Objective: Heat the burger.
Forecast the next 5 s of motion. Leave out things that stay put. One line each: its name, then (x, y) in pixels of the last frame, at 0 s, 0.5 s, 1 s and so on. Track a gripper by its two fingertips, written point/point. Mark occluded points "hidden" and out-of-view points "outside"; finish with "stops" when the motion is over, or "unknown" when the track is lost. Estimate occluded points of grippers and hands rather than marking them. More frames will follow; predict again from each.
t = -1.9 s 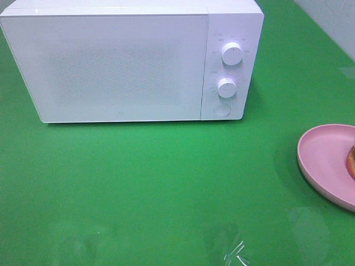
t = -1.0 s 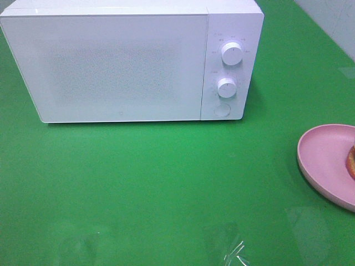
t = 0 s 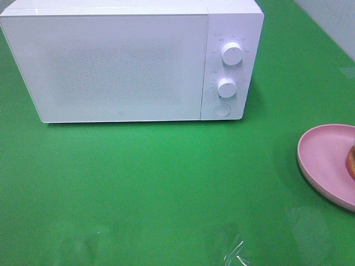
black robot gripper: outside outside outside outside (287, 121)/(292, 121) (265, 131)/(270, 131) (250, 127)/(255, 127) (242, 125)/(247, 125) (240, 121)/(243, 122) (239, 122)/(242, 125) (239, 129)/(239, 132)

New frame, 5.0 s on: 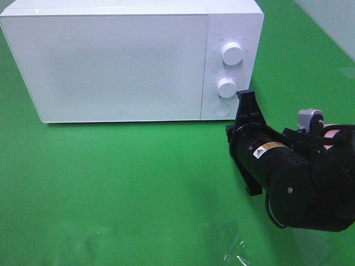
white microwave door: (113, 68) (113, 68) (113, 68) (113, 68) (113, 68) (113, 68) (113, 68) (113, 68) (113, 68) (113, 68) (97, 100)
black robot gripper: (239, 129)/(239, 132) (234, 120)/(234, 124) (229, 114)/(229, 117) (225, 111)/(225, 115) (227, 108)/(227, 111) (227, 109)/(227, 112) (226, 109)/(227, 112) (224, 108)/(224, 111) (223, 108)/(224, 111) (220, 108)/(220, 111) (219, 108)/(220, 111)

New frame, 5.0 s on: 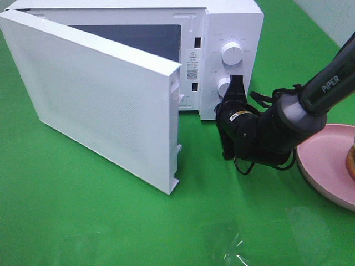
white microwave door: (97, 100) (80, 110) (64, 121) (61, 123) stops
black robot gripper: (219, 108)/(220, 111) (220, 108)/(220, 111) (220, 107)/(221, 110) (226, 111)/(227, 114) (234, 121)/(237, 124) (243, 152)/(253, 151) (251, 183)/(270, 178) (287, 182)/(335, 164) (299, 169)/(349, 158) (294, 173)/(341, 165) (290, 176)/(334, 168)

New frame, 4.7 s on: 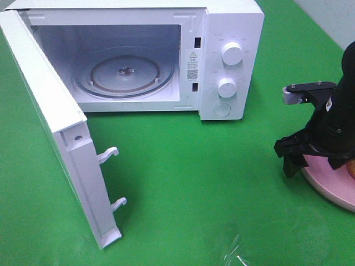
black robot gripper: (290, 177)/(336, 168) (289, 176)/(333, 168) (289, 176)/(330, 168) (293, 180)/(325, 172) (299, 181)/(320, 174) (306, 178)/(313, 174) (317, 180)/(324, 176) (319, 181)/(325, 176) (325, 179)/(330, 173) (334, 178)/(340, 173) (345, 184)/(350, 178)

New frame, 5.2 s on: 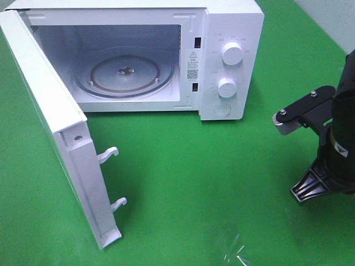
pink plate: hidden (354, 164) (354, 165) (354, 162) (346, 154) (328, 148) (303, 144) (278, 142) (252, 142) (229, 145) (207, 148)
burger: hidden hidden hidden (354, 134) (354, 130) (345, 122) (318, 115) (282, 108) (250, 106) (222, 109) (196, 112)
black robot gripper: (349, 187)/(354, 181) (353, 193)/(354, 187) (354, 201)/(354, 195) (349, 202)/(350, 195) (339, 196)/(341, 189) (326, 190)/(327, 183) (312, 186)/(312, 178) (297, 182)/(297, 175) (282, 180)/(281, 173) (265, 181)/(264, 174) (248, 183)/(247, 176)

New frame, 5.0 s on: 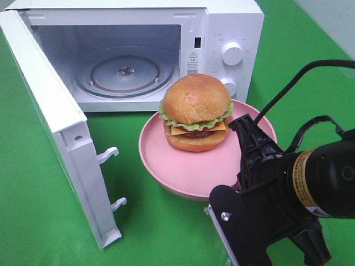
pink plate: (207, 148) (201, 146) (195, 144) (188, 138) (182, 129) (169, 124) (151, 120) (142, 113) (133, 105) (124, 95) (117, 88)
burger: (196, 112) (189, 112) (182, 112) (175, 106) (170, 97) (159, 93) (143, 92) (135, 84) (129, 75) (123, 66) (118, 61)
black robot gripper: (248, 183)/(247, 176) (244, 180)/(243, 173) (240, 177)/(239, 170) (235, 170)/(234, 163) (229, 161)/(228, 154) (215, 154)/(213, 147) (193, 147)/(192, 140) (180, 137)/(178, 131) (167, 127)/(165, 121) (155, 116)/(153, 110) (145, 108)/(144, 102)

